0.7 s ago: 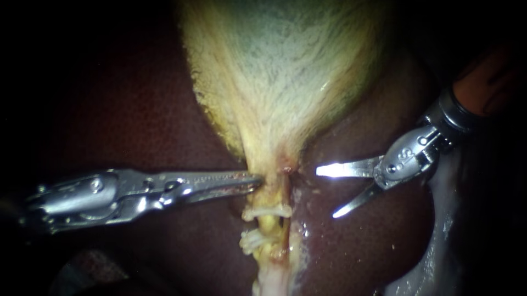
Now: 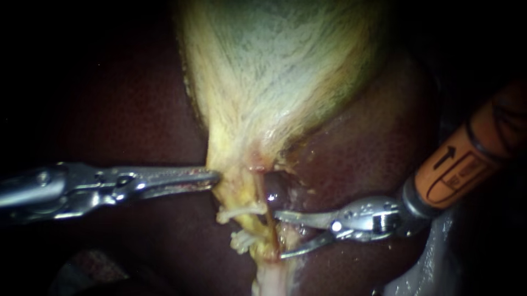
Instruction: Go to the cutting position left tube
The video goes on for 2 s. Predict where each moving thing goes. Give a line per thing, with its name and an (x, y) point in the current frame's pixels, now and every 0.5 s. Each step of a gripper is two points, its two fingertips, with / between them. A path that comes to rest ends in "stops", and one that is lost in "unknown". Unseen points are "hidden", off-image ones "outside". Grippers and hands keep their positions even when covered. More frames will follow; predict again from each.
yellow duct with white clips: (246, 219) (240, 220) (238, 226) (236, 227) (233, 226)
thin reddish artery: (269, 215) (265, 218) (263, 221) (259, 222) (258, 221)
left gripper: (221, 173)/(220, 180) (214, 179)/(212, 186) (211, 187)/(208, 194) (215, 186)/(213, 192) (220, 181)/(219, 188)
right gripper: (273, 214)/(279, 257) (248, 224)/(253, 265) (246, 218)/(250, 256) (237, 226)/(233, 261) (224, 228)/(213, 264)

